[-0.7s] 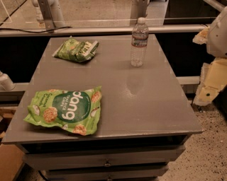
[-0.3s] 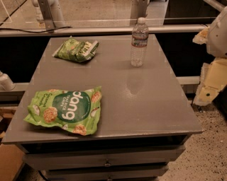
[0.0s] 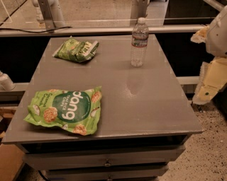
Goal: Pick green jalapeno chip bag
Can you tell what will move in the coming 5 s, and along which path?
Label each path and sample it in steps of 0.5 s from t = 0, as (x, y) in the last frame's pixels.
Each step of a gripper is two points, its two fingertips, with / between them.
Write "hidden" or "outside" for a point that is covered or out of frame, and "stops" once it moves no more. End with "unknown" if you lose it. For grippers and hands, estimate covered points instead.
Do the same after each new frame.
robot gripper with yellow fingers: (198, 103)/(192, 40) (181, 95)/(178, 32) (157, 88)/(155, 25) (138, 84)/(137, 21) (135, 83)/(134, 22) (116, 79)/(120, 24) (97, 75)/(105, 27) (82, 71)/(93, 31) (77, 70)/(88, 35) (76, 69)/(87, 36) (73, 67)/(85, 37)

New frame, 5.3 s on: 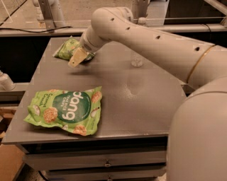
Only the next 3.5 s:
green jalapeno chip bag: (76, 50) (76, 50) (74, 49) (72, 49) (71, 48) (70, 43) (71, 31) (71, 24)
robot gripper with yellow fingers: (71, 66)/(83, 38) (70, 66)/(81, 40) (71, 63)/(80, 43) (74, 58)/(78, 46) (74, 54)/(78, 46) (76, 48)/(79, 41) (78, 36)/(81, 30) (79, 28)/(82, 22)

